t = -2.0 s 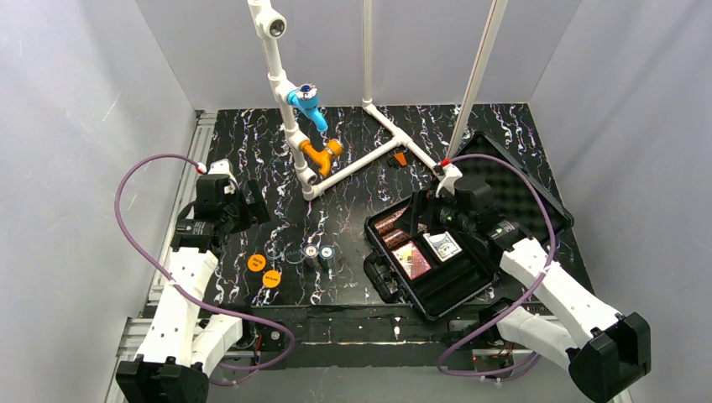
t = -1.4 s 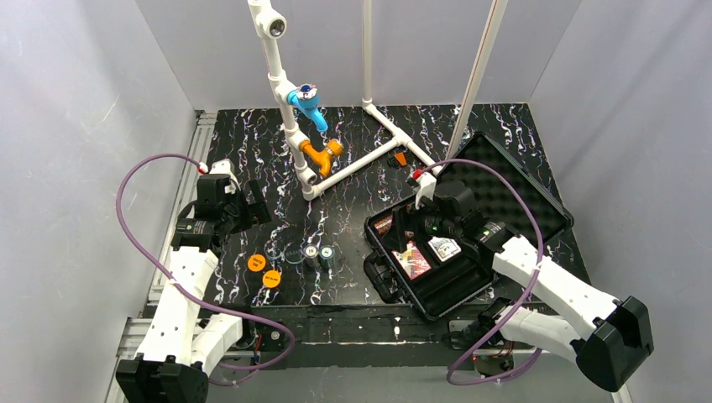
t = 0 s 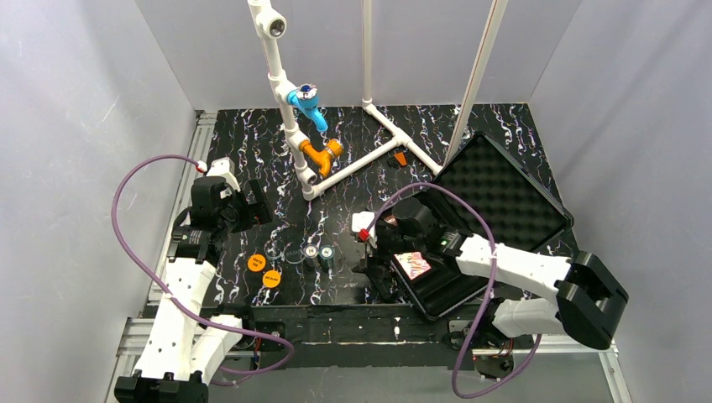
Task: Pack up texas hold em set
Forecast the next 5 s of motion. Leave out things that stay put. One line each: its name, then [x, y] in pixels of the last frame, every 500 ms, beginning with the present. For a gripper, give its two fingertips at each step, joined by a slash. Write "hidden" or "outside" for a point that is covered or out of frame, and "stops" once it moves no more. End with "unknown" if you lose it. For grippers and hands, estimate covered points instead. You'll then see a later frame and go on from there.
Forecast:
green poker chip stack: [327, 257] [327, 257] [327, 257] [327, 257] [327, 257] [337, 253] [350, 248] [362, 244] [359, 236] [366, 234] [371, 232]
left gripper: [268, 220]/[249, 227] [268, 220]/[249, 227] [268, 220]/[249, 227] [268, 220]/[249, 227] [268, 220]/[249, 227] [270, 223]/[251, 229] [272, 226]/[252, 231] [274, 231]/[255, 235] [291, 248]/[274, 251] [315, 251]/[294, 268] [338, 260]/[314, 276]
right gripper: [354, 268]/[376, 282] [341, 271]/[357, 287] [330, 270]/[344, 287] [326, 264]/[338, 279] [323, 258]/[333, 271] [333, 253]/[343, 263] [345, 246]/[355, 257] [357, 239]/[367, 250] [355, 230]/[366, 242] [361, 227]/[372, 239] [367, 225]/[378, 238]

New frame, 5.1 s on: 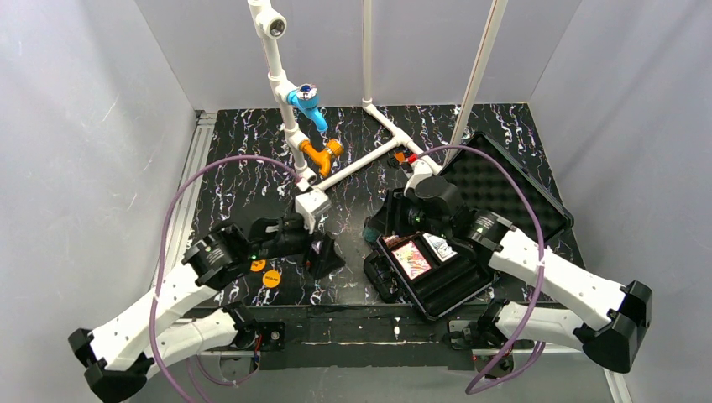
left gripper: [343, 262]/[318, 277] [358, 265]/[331, 280] [375, 256]/[349, 273] [390, 242]/[364, 261] [391, 235]/[369, 252] [393, 228]/[375, 243] [393, 228]/[376, 242] [395, 233]/[379, 247] [404, 250]/[389, 262] [419, 267]/[405, 276] [428, 280]/[414, 285]
right gripper: [368, 225]/[379, 237] [381, 220]/[391, 234] [380, 220]/[391, 234] [380, 220]/[391, 234] [382, 216]/[396, 233] [384, 213]/[400, 232] [386, 209]/[404, 229] [411, 198]/[426, 220] [470, 180]/[476, 209] [484, 175]/[488, 207] [492, 173]/[494, 206]

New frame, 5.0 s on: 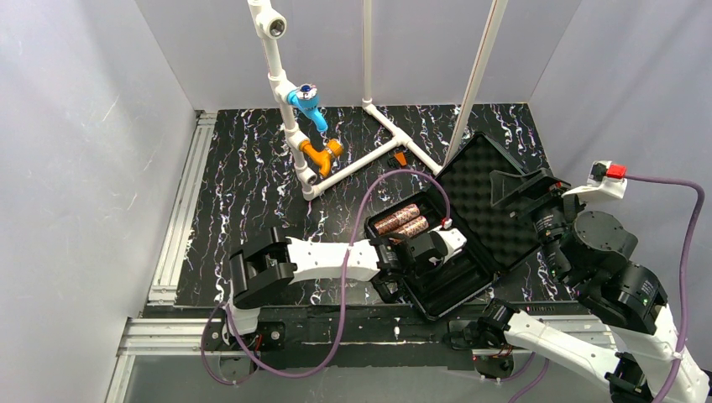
left gripper: [428, 279]/[414, 285] [431, 281]/[417, 288] [432, 282]/[418, 289] [430, 281]/[421, 290] [428, 280]/[426, 290] [426, 279]/[430, 290] [428, 274]/[436, 291] [437, 266]/[447, 283] [434, 269]/[444, 285] [430, 270]/[440, 287] [416, 262]/[410, 285]

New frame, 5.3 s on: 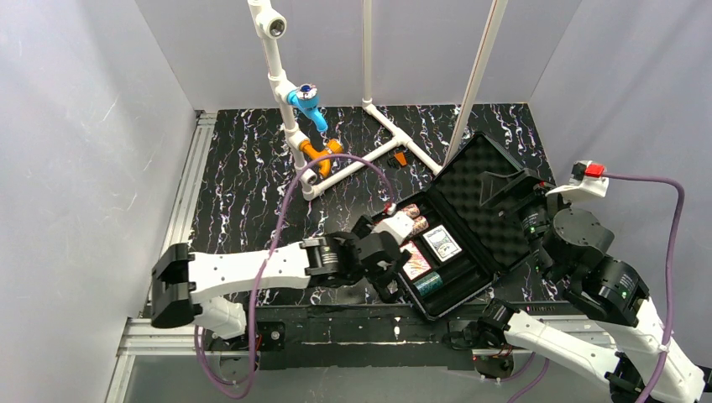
left gripper: [407, 256]/[390, 283] [357, 259]/[340, 288] [333, 248]/[316, 278] [333, 251]/[310, 266] [329, 257]/[303, 257] [325, 257]/[304, 256] [321, 257]/[305, 255] [322, 259]/[306, 256] [324, 260]/[308, 258] [325, 257]/[310, 257] [333, 257]/[317, 260]
right gripper: [483, 174]/[481, 205] [473, 175]/[471, 205] [462, 176]/[459, 205] [464, 179]/[461, 207] [467, 180]/[465, 209] [468, 180]/[466, 209] [468, 180]/[466, 209] [465, 182]/[463, 211] [461, 185]/[459, 214] [450, 190]/[451, 218] [431, 199]/[437, 227]

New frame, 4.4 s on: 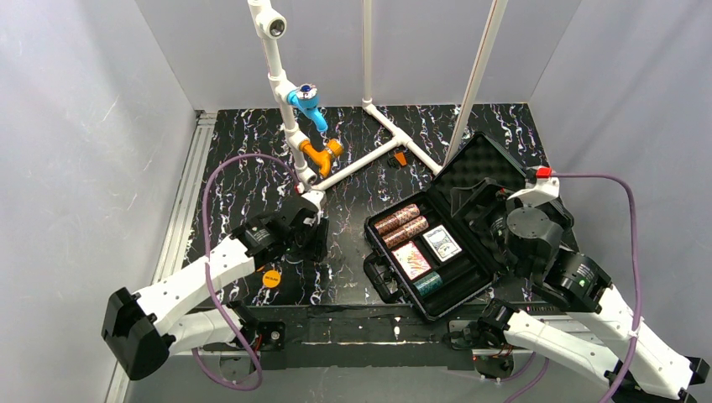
grey-purple poker chip stack: [317, 255] [325, 257] [329, 256] [335, 257] [342, 257] [346, 255] [346, 255] [346, 255] [346, 255] [347, 256] [352, 258]
left gripper: [324, 257]/[309, 257] [332, 257]/[317, 260] [336, 255]/[321, 258] [341, 254]/[327, 258] [347, 252]/[334, 257] [350, 251]/[338, 255] [350, 250]/[338, 255] [350, 250]/[338, 255] [350, 250]/[338, 255] [354, 247]/[335, 254] [345, 246]/[324, 257]
right gripper: [452, 189]/[453, 217] [432, 198]/[439, 226] [419, 213]/[412, 244] [401, 226]/[390, 261] [379, 235]/[372, 267] [363, 239]/[359, 270] [353, 243]/[350, 268] [349, 245]/[345, 265] [348, 246]/[344, 263] [350, 249]/[345, 265] [355, 250]/[349, 267]

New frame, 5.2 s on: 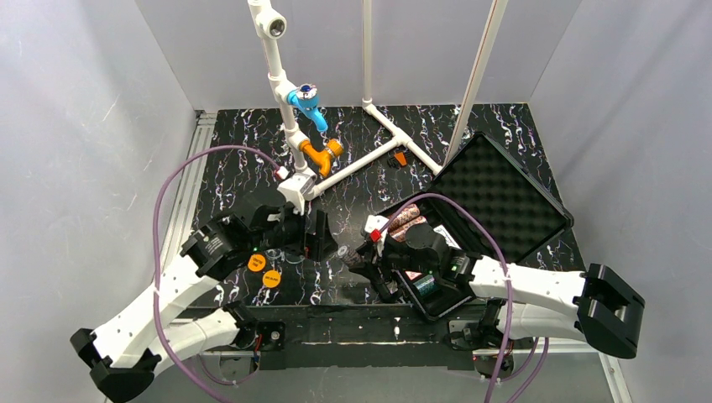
grey-purple poker chip stack: [355, 258] [363, 247] [392, 234] [425, 229] hidden hidden [445, 248] [447, 252] hidden hidden hidden
left gripper: [337, 247]/[317, 260] [311, 251]/[299, 269] stops
right gripper: [358, 250]/[352, 267] [369, 240]/[361, 258] [397, 228]/[388, 243] [430, 225]/[420, 237] [449, 227]/[437, 237] [449, 232]/[438, 242] [446, 239]/[444, 252] [446, 245]/[450, 259] [444, 260]/[451, 273] [443, 267]/[450, 279] [442, 268]/[449, 281]

